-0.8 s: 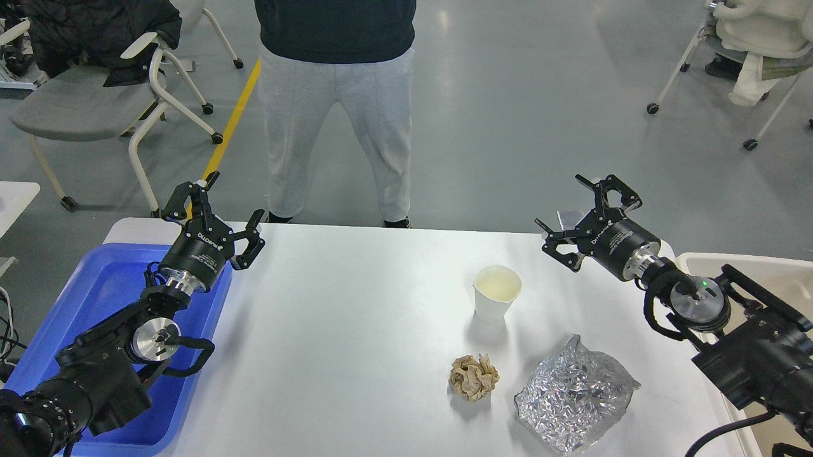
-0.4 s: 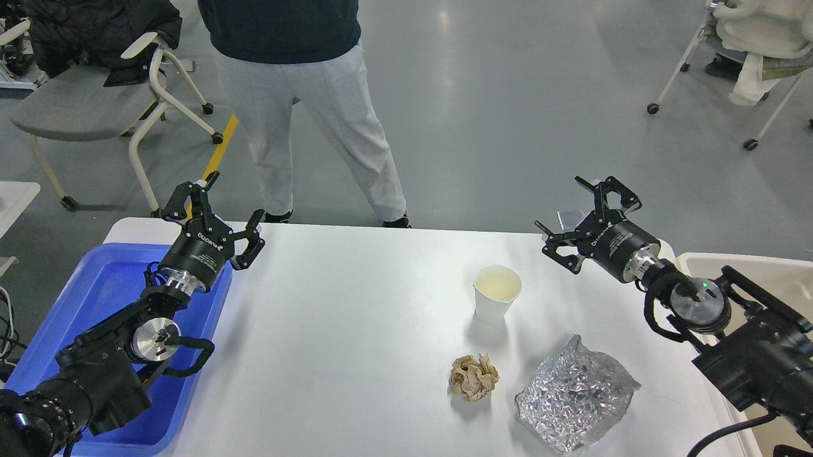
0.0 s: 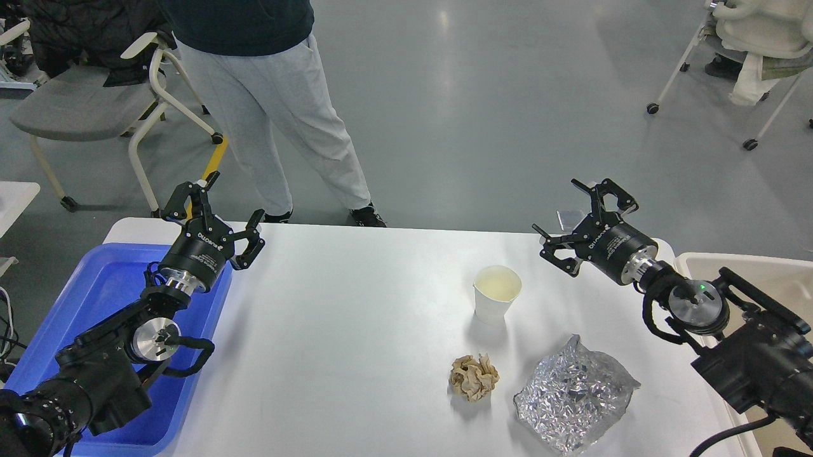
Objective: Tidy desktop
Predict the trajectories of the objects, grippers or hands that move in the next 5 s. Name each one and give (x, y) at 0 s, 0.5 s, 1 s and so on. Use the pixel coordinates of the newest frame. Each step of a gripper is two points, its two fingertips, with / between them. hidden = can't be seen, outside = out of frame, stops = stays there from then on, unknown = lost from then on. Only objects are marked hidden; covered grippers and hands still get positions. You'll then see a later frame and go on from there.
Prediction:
white paper cup: (495, 292) (495, 292) (495, 292) (495, 292) (495, 292) (495, 292) (495, 292) (491, 290) (486, 287) (507, 239) (553, 168)
robot's right gripper: (577, 183)/(541, 222) (578, 182)/(542, 222) (581, 179)/(552, 228) (545, 222)/(546, 272) (513, 247)/(535, 285) (502, 265)/(533, 293) (508, 278)/(528, 294) (507, 292)/(507, 292) (497, 288)/(497, 288) (515, 244)/(515, 244) (556, 166)/(556, 166)

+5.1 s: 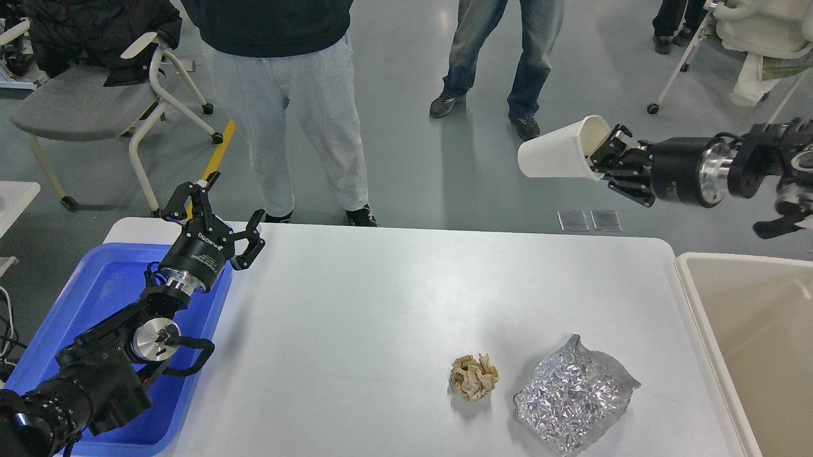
white paper cup: (565, 150) (701, 143) (788, 200) hidden (812, 335) (803, 352) hidden hidden hidden hidden hidden
robot's right gripper: (569, 154)/(569, 154) (701, 137)/(701, 137) outside outside outside outside outside/(812, 400) outside/(801, 363) (769, 207)/(727, 246) (657, 134)/(614, 174) (558, 165)/(520, 203)

